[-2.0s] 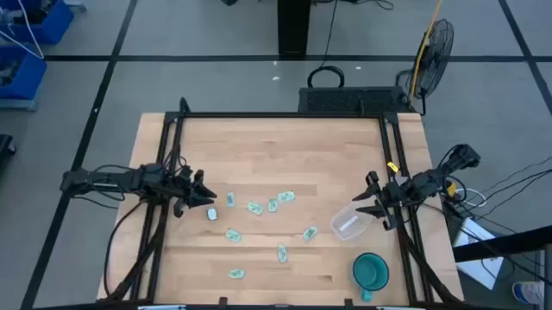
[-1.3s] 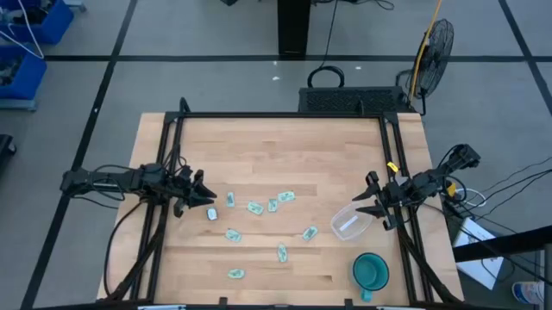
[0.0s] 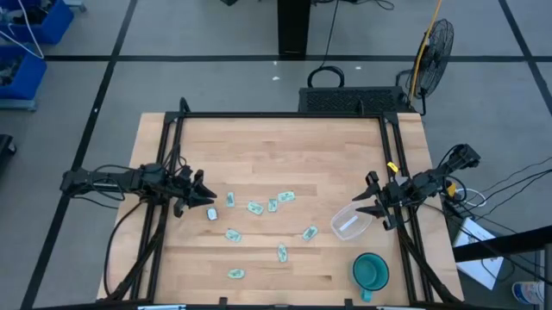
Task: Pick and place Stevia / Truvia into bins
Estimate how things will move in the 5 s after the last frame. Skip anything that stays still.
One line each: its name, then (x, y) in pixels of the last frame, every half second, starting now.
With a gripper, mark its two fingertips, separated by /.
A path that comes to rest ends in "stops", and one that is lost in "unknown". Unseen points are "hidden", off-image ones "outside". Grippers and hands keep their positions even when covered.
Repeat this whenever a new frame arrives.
robot's left gripper: (217, 198)/(214, 203) (218, 193)/(216, 199) (216, 167)/(215, 172) (221, 169)/(222, 174) (223, 181)/(225, 186) (226, 188)/(229, 193) (226, 191)/(228, 196) (231, 194)/(233, 199) (229, 194)/(230, 199) (223, 194)/(225, 200) (223, 200)/(224, 201)
robot's right gripper: (355, 210)/(352, 202) (355, 210)/(352, 202) (355, 210)/(352, 202) (355, 210)/(352, 202) (354, 211)/(351, 203) (352, 217)/(349, 209) (346, 212)/(344, 204) (343, 206)/(342, 199) stops

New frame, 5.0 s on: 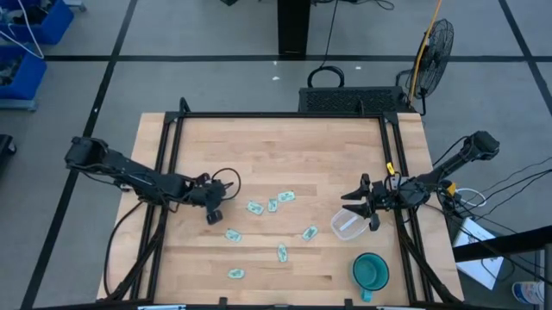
green sweetener packet: hidden (251, 201) (283, 210) (292, 207) (292, 203) (294, 203) (306, 198) (340, 213) (347, 220) stops
robot's left gripper: (223, 200)/(224, 201) (256, 199)/(256, 200) (284, 210)/(284, 210) (292, 206)/(292, 206) (292, 204)/(292, 204) (293, 202)/(293, 205) (292, 200)/(292, 208) (291, 199)/(291, 206) (291, 196)/(291, 203) (290, 190)/(290, 197) (284, 194)/(284, 201)
robot's right gripper: (343, 206)/(341, 199) (333, 203)/(333, 195) (304, 218)/(304, 209) (297, 214)/(297, 206) (296, 208)/(296, 202) (296, 204)/(297, 203) (305, 197)/(305, 196) (344, 217)/(344, 217) (353, 217)/(354, 217) (350, 217)/(351, 213) (324, 202)/(325, 195)

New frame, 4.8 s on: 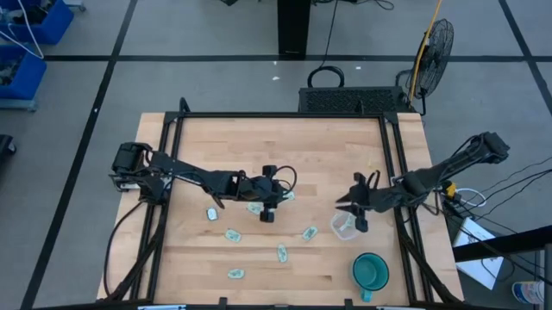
green sweetener packet: (273, 205) (273, 205) (273, 205) (273, 205) (274, 204) (283, 202) (292, 201) (296, 198) (297, 197) (314, 206) (335, 216)
robot's left gripper: (288, 191)/(287, 198) (272, 196)/(272, 202) (270, 195)/(270, 202) (270, 195)/(271, 201) (273, 197)/(274, 201) (278, 199)/(278, 199) (293, 196)/(293, 197) (297, 193)/(297, 194) (298, 191)/(298, 193) (297, 187)/(298, 195) (296, 189)/(297, 199)
robot's right gripper: (335, 207)/(336, 202) (312, 201)/(313, 192) (308, 202)/(310, 193) (308, 202)/(309, 193) (307, 201)/(309, 193) (307, 202)/(308, 194) (298, 198)/(302, 193) (297, 197)/(300, 193) (298, 195)/(298, 194) (298, 194)/(298, 194) (329, 212)/(329, 212)

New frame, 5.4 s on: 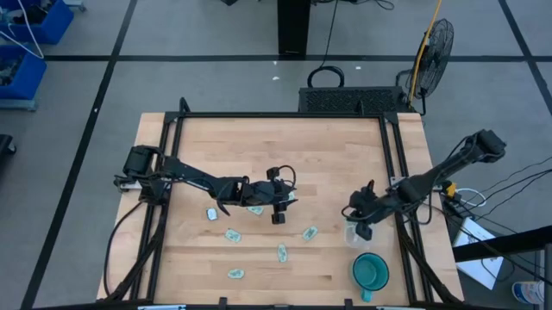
green sweetener packet: (356, 230) (357, 229) (353, 226) (347, 216) (340, 208) (341, 209) hidden (342, 209) (342, 209) (342, 209) hidden
green sweetener packet: (352, 225) (357, 226) (352, 222) (343, 213) (336, 204) hidden hidden hidden (339, 206) (339, 206) hidden
clear plastic container: (359, 227) (360, 228) (356, 224) (349, 214) (342, 205) stops
robot's left gripper: (296, 189)/(297, 199) (296, 189)/(297, 199) (296, 189)/(297, 199) (296, 187)/(297, 197) (290, 190)/(290, 200) (252, 197)/(253, 206) (216, 208)/(218, 218) (204, 212)/(207, 221) (209, 212)/(212, 221) (213, 217)/(213, 218) (243, 213)/(243, 213)
robot's right gripper: (348, 219)/(348, 219) (361, 221)/(361, 221) (354, 220)/(355, 216) (340, 205)/(341, 199) (323, 192)/(324, 185) (308, 207)/(308, 200) (299, 214)/(299, 203) (296, 208)/(296, 195) (293, 192)/(295, 180) (294, 194)/(295, 182) (285, 218)/(283, 205)

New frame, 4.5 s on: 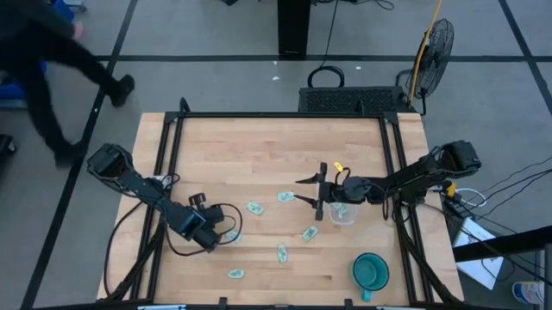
robot's left gripper: (213, 217)/(213, 218) (243, 213)/(243, 213) (260, 219)/(260, 220) (266, 221)/(265, 222) (267, 219)/(266, 221) (268, 210)/(267, 219) (264, 208)/(263, 216) (264, 208)/(263, 216) (264, 208)/(263, 216) (259, 209)/(259, 217) (254, 213)/(253, 221)
robot's right gripper: (294, 194)/(295, 182) (285, 218)/(283, 205) (269, 226)/(267, 215) (266, 225)/(265, 215) (266, 222)/(265, 219) (270, 205)/(270, 205) (313, 185)/(313, 185) (347, 199)/(348, 199) (340, 204)/(341, 201) (311, 204)/(312, 197) (306, 239)/(303, 230)

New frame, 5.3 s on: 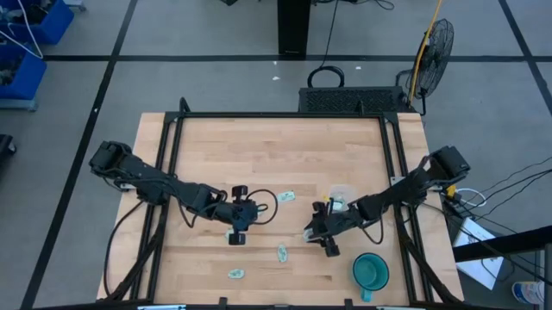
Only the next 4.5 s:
green sweetener packet: (310, 232) (307, 231) (312, 223) (322, 212) (331, 201) (336, 201) stops
robot's right gripper: (308, 241)/(305, 230) (313, 236)/(310, 224) (310, 236)/(306, 225) (306, 231)/(304, 224) (335, 203)/(336, 197) (338, 213)/(339, 207) (338, 215)/(339, 206) (323, 203)/(324, 191) (299, 226)/(297, 214) (282, 255)/(278, 243)

